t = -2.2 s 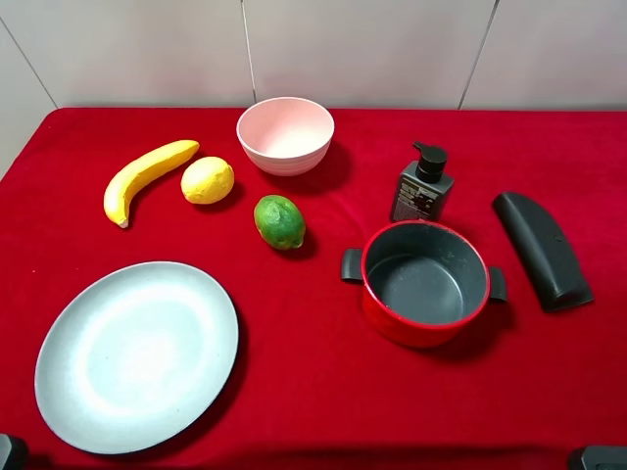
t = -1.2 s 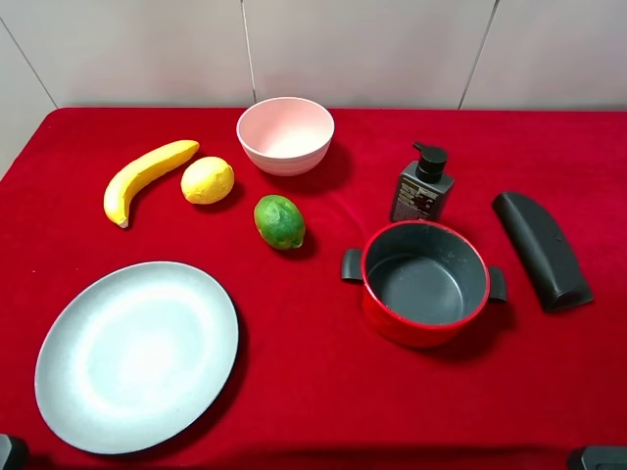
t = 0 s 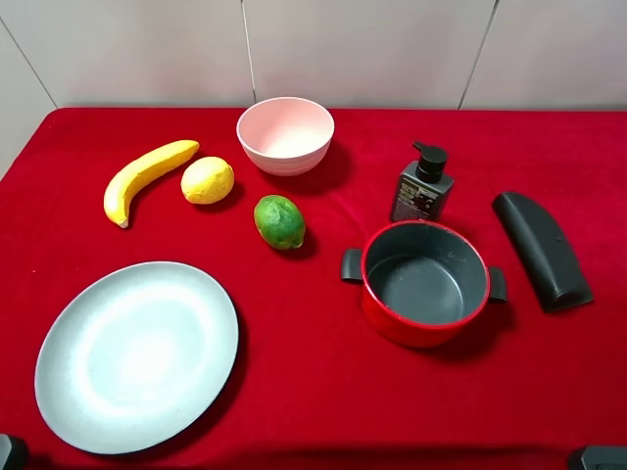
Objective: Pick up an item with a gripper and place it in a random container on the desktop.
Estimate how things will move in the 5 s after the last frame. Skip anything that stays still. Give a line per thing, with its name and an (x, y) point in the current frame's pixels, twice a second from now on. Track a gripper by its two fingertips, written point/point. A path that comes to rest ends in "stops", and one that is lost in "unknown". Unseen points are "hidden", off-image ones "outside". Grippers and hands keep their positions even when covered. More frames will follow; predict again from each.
black robot gripper: outside outside outside outside outside (497, 101)/(580, 62) (402, 120)/(481, 80) (338, 164)/(409, 119) (311, 198)/(375, 151) (291, 219)/(351, 172) (265, 224)/(322, 181)

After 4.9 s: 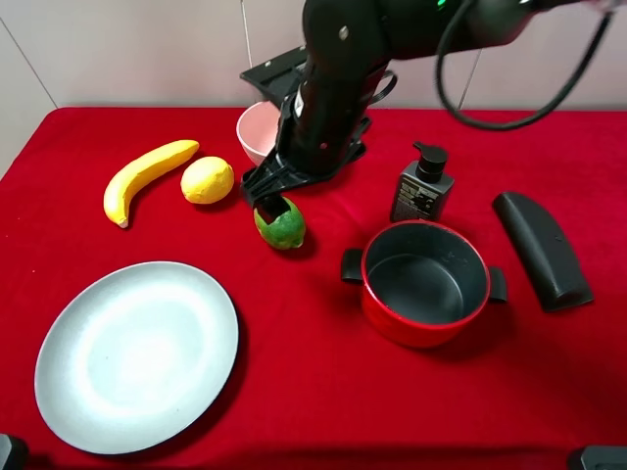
green lime: (279, 222) (279, 222) (279, 222) (279, 222) (280, 223) (281, 223) (285, 199) (293, 156) (301, 112) (306, 89) (306, 84)
black robot gripper: (268, 223)/(326, 179) (253, 227)/(309, 185) (250, 239)/(304, 198) (254, 250)/(306, 208) (261, 248)/(302, 213) (265, 245)/(298, 216) (269, 221)/(303, 193) (275, 180)/(311, 151) (281, 138)/(319, 109) (285, 112)/(323, 87) (285, 103)/(323, 83)

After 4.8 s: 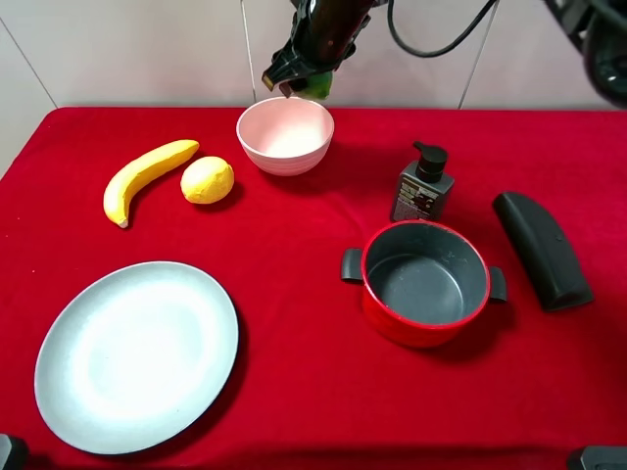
green lime: (309, 77) (301, 98) (293, 119) (289, 132) (288, 135) stops
black robot gripper: (287, 97)/(325, 76) (280, 116)/(318, 96) (272, 134)/(311, 116) (267, 145)/(308, 126) (265, 146)/(312, 124) (262, 147)/(315, 122) (267, 123)/(323, 100) (290, 103)/(350, 74) (340, 115)/(405, 79) (424, 178)/(489, 138) (513, 248)/(577, 207)

